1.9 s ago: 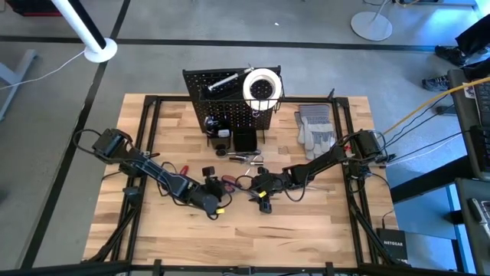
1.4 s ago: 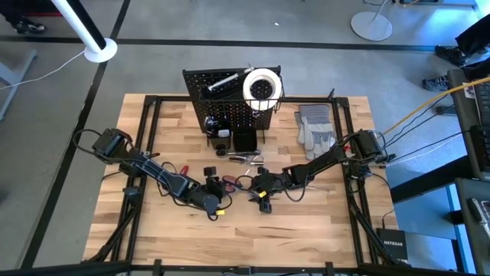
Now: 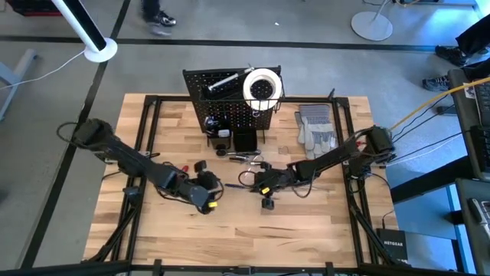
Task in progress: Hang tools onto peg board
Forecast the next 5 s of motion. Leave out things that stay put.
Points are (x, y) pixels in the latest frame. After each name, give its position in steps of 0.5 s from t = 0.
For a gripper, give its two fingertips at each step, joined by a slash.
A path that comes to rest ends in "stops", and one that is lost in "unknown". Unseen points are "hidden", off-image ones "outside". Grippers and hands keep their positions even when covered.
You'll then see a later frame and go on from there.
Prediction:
red and blue scissors: (241, 187) (237, 180) (236, 177) (237, 176) (237, 175) (229, 169) (198, 144) (185, 122) (198, 120) (209, 121) (215, 123)
robot's left gripper: (220, 180)/(222, 190) (215, 179)/(216, 188) (223, 165)/(224, 175) (232, 169)/(231, 180) (233, 167)/(233, 175) (230, 169)/(230, 171) (196, 137)/(197, 139) (189, 118)/(190, 119) (202, 115)/(203, 117) (212, 118)/(213, 119) (218, 122)/(220, 124)
robot's right gripper: (251, 191)/(251, 189) (245, 188)/(245, 186) (237, 184)/(236, 182) (235, 185)/(235, 183) (235, 184)/(235, 183) (238, 188)/(237, 181) (252, 190)/(251, 181) (250, 191)/(249, 182) stops

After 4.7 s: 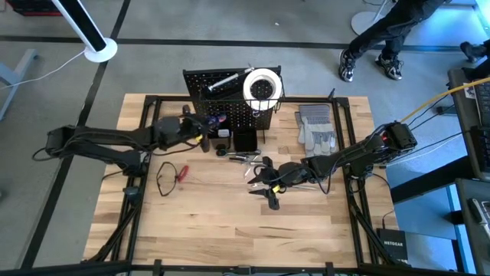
robot's left gripper: (217, 119)/(217, 121) (218, 122)/(219, 125) (200, 125)/(204, 134) (189, 163)/(193, 171) (184, 168)/(189, 175) (210, 166)/(214, 174) (219, 169)/(222, 178) (219, 168)/(222, 177) (223, 172)/(226, 181) (235, 183)/(237, 192) (240, 182)/(241, 191)
robot's right gripper: (249, 192)/(248, 183) (249, 193)/(249, 184) (250, 193)/(250, 184) (250, 193)/(250, 184) (253, 193)/(252, 184) (257, 181)/(258, 172) (273, 190)/(273, 183) (275, 188)/(275, 181) (271, 186)/(271, 185) (262, 189)/(262, 188) (257, 191)/(257, 189)

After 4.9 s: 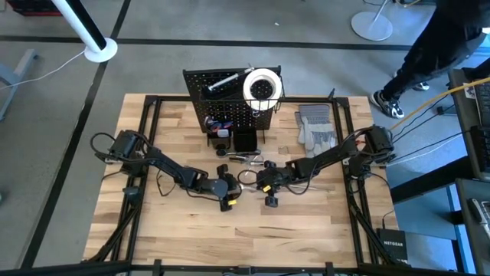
slim metal tool: (266, 186) (258, 189) (256, 191) (255, 191) (254, 191) (253, 190) (252, 190) stops
robot's right gripper: (257, 190)/(257, 188) (266, 194)/(266, 190) (263, 194)/(264, 190) (262, 196)/(263, 186) (260, 193)/(260, 187) (263, 191)/(263, 190) (264, 191)/(264, 191) (263, 192)/(263, 190) (269, 193)/(269, 186) (254, 192)/(253, 183) (248, 196)/(247, 190)

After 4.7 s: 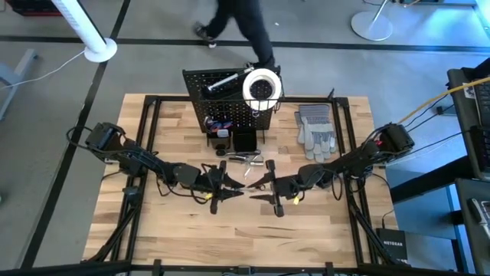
slim metal tool: (247, 190) (250, 187) (252, 185) (254, 182) (254, 183) (254, 183) (252, 182) (246, 179) stops
robot's left gripper: (244, 189)/(243, 193) (244, 190)/(243, 194) (243, 181)/(242, 191) (239, 175)/(239, 185) (250, 180)/(250, 189) (251, 184)/(251, 186) (249, 182)/(249, 182) (245, 180)/(245, 181) (245, 180)/(245, 180) (245, 178)/(245, 181) (238, 172)/(237, 179)
robot's right gripper: (250, 197)/(248, 187) (248, 195)/(247, 191) (249, 187)/(249, 186) (253, 182)/(253, 181) (252, 184)/(252, 183) (252, 184)/(252, 183) (256, 187)/(256, 182) (244, 179)/(244, 172) (244, 173)/(244, 170) (244, 173)/(244, 173) (244, 174)/(244, 174)

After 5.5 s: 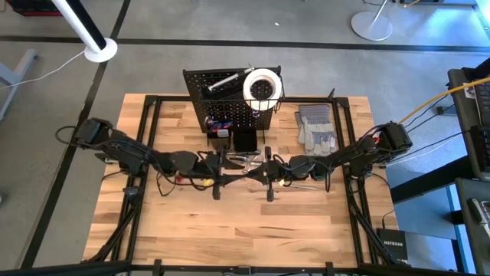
slim metal tool: (247, 176) (247, 174) (227, 158) (209, 135) (210, 126) (213, 131) stops
robot's left gripper: (245, 168)/(244, 175) (248, 170)/(248, 172) (235, 158)/(235, 159) (202, 129)/(202, 129) (210, 125)/(211, 125) (218, 128)/(219, 129) (217, 129)/(219, 133) (208, 139)/(210, 147) (215, 177)/(215, 184) (221, 189)/(221, 196) (222, 187)/(223, 194)
robot's right gripper: (244, 174)/(244, 174) (244, 174)/(244, 174) (244, 175)/(244, 169) (247, 179)/(247, 171) (247, 179)/(246, 170) (247, 180)/(247, 171) (247, 179)/(247, 171) (247, 179)/(247, 171) (247, 178)/(248, 168) (261, 185)/(261, 170) (262, 175)/(263, 161)

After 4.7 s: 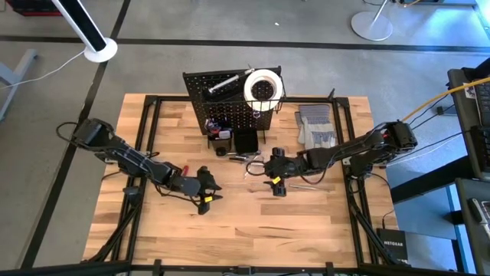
chrome socket: (256, 163) (256, 163) (256, 165) (254, 170) (253, 177) (253, 185) (250, 186) (247, 189) (247, 189) (249, 165) (251, 140)
robot's left gripper: (222, 190)/(222, 197) (223, 186)/(224, 192) (224, 185)/(225, 192) (225, 185)/(226, 192) (225, 185)/(226, 192) (224, 184)/(227, 192) (234, 184)/(237, 190) (238, 186)/(240, 191) (244, 189)/(247, 196) (235, 190)/(239, 197) (233, 192)/(237, 199)
robot's right gripper: (263, 182)/(264, 168) (259, 172)/(260, 159) (258, 172)/(259, 165) (258, 169)/(259, 165) (258, 182)/(258, 177) (256, 188)/(256, 184) (255, 189)/(255, 184) (254, 193)/(253, 188) (252, 194)/(252, 189) (254, 162)/(255, 158) (253, 144)/(255, 141)

